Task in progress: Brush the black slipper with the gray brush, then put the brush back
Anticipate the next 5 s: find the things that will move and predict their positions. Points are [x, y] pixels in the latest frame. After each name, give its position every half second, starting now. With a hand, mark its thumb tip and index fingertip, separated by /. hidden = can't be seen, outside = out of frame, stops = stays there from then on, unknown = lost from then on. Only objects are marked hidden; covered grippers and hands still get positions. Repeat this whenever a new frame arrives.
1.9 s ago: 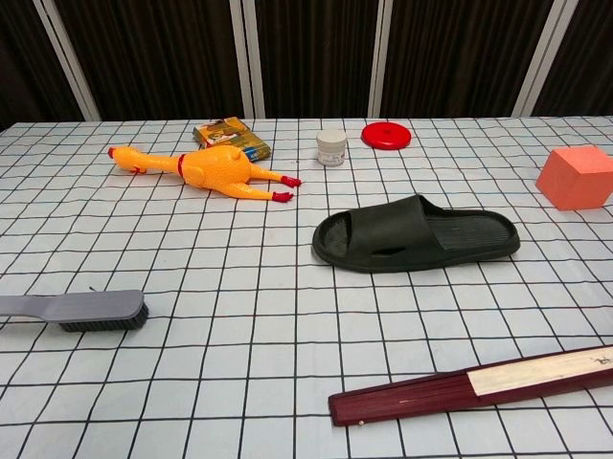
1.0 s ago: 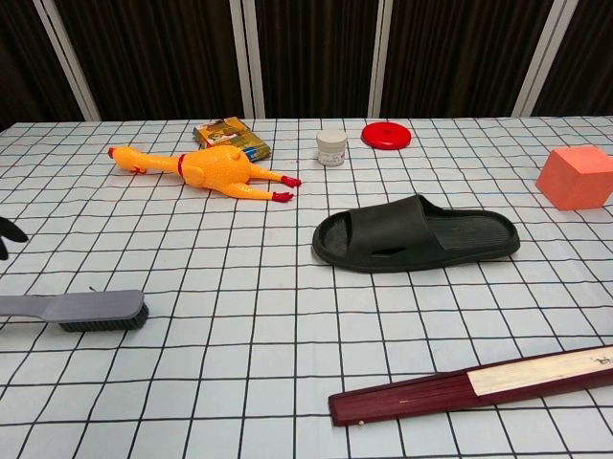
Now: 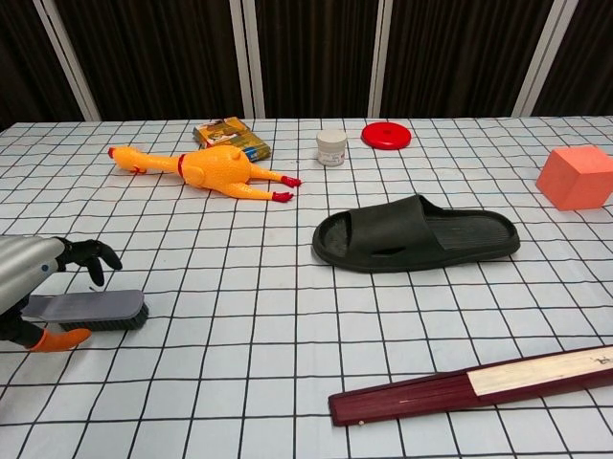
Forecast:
gray brush: [50, 309] [50, 310] [49, 311] [50, 313] [59, 307] [99, 261] [168, 199] [229, 186] [261, 190] [287, 195] [323, 209]
left robot hand: [90, 333]/[121, 268] [111, 327]/[137, 280] [104, 326]/[130, 279] [103, 325]/[124, 282] [114, 314]/[128, 276] [154, 260]/[165, 226] [222, 193]/[231, 164] [283, 179]/[288, 155] [315, 186]/[319, 162] [340, 190]/[344, 166] [376, 205]/[379, 180]
right robot hand: outside outside outside outside outside outside [570, 281]/[492, 208] [483, 278]/[415, 213] [452, 285]/[391, 227] [450, 294]/[390, 238] [450, 298]/[387, 242]

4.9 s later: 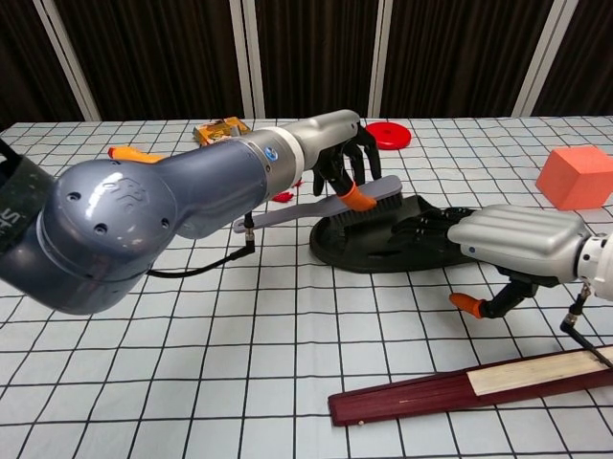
gray brush: [323, 208] [324, 215] [289, 221] [327, 213] [356, 211] [321, 224] [282, 224] [238, 228] [134, 279] [84, 305] [78, 317]
left robot hand: [375, 204]/[378, 179] [379, 211]/[380, 187] [349, 221]/[350, 197] [382, 213]/[385, 188] [410, 212]/[412, 186] [378, 226]/[381, 200] [340, 223]/[346, 198] [294, 229]/[306, 202] [182, 297]/[210, 267] [125, 341]/[174, 295] [120, 344]/[196, 243]
right robot hand: [449, 297]/[387, 241] [452, 301]/[389, 245] [449, 304]/[386, 248] [455, 305]/[391, 249] [460, 306]/[395, 249] [459, 308]/[394, 251] [467, 291]/[404, 233] [480, 267]/[420, 208] outside outside outside

